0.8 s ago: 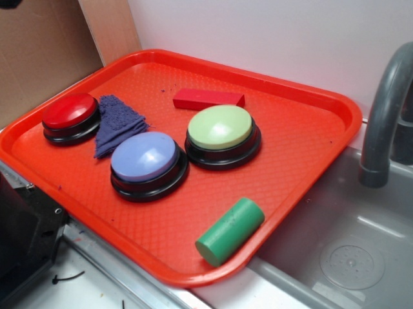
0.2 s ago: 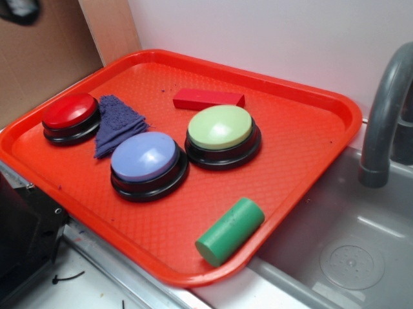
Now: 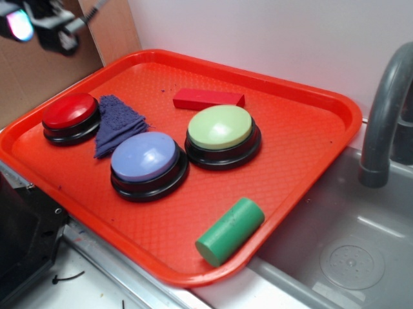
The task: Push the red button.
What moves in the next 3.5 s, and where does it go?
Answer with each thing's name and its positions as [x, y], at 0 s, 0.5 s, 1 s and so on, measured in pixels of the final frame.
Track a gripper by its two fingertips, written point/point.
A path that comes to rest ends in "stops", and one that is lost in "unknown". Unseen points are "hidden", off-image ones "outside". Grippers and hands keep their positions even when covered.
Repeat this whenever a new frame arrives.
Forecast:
robot's right gripper: [26, 41]/[65, 51] [31, 86]/[67, 96] [42, 102]/[75, 116] [47, 106]/[81, 119] [39, 71]/[74, 83] [41, 49]/[76, 61] [46, 41]/[82, 55] [49, 37]/[85, 51]

